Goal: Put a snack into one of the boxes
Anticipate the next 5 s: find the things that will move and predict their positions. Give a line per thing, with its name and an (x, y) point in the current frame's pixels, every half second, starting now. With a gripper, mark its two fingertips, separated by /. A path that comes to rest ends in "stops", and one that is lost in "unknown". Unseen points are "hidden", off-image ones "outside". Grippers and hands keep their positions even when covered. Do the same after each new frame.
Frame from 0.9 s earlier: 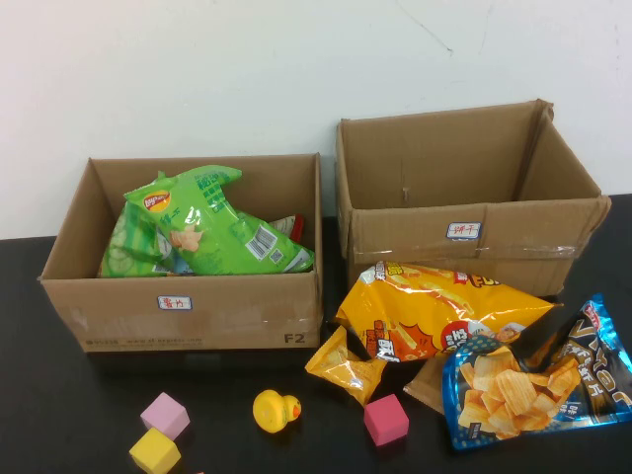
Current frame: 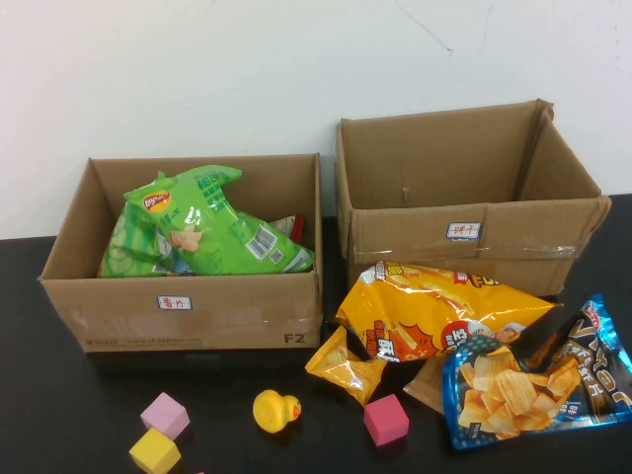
large orange snack bag: (434, 311) (434, 311) (434, 311) (434, 311) (434, 311) (434, 313) (433, 296) (375, 234) (260, 160) (209, 140) (220, 157)
blue shrimp chip bag: (542, 382) (542, 382) (542, 382) (542, 382) (542, 382) (544, 384) (520, 382) (506, 417) (502, 435) stops
black robot gripper: outside outside outside outside (533, 368)/(506, 346) (499, 361)/(479, 342) (498, 336)/(485, 316) (460, 297)/(450, 276) (337, 243)/(330, 221) (270, 201)/(263, 182) (272, 175)/(264, 159)

